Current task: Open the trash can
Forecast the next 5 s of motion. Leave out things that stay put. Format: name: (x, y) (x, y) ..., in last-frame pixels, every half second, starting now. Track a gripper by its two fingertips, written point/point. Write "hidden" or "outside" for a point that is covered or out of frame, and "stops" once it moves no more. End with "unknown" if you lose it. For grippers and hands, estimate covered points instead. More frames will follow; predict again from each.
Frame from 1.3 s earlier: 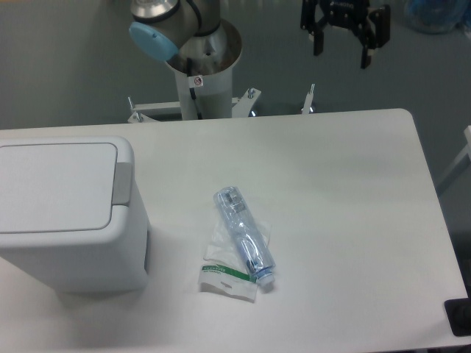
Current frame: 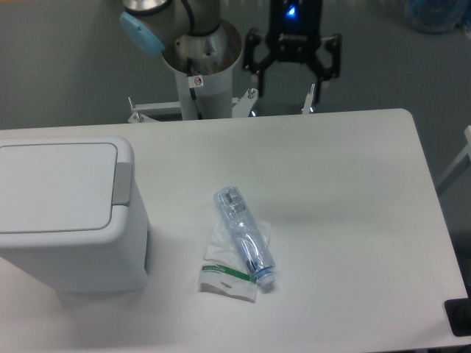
white trash can lid: (54, 188) (54, 188) (54, 188) (54, 188) (54, 188) (54, 188) (54, 188) (43, 176) (22, 171) (4, 173) (4, 173)
gripper: (313, 100)/(262, 96) (260, 143)/(206, 138) (213, 176)/(157, 169) (185, 193)/(129, 183) (183, 198)/(128, 188) (184, 199)/(129, 189) (184, 200)/(130, 191) (185, 201)/(130, 191) (186, 204)/(131, 195) (189, 191)/(130, 181) (284, 188)/(226, 189)

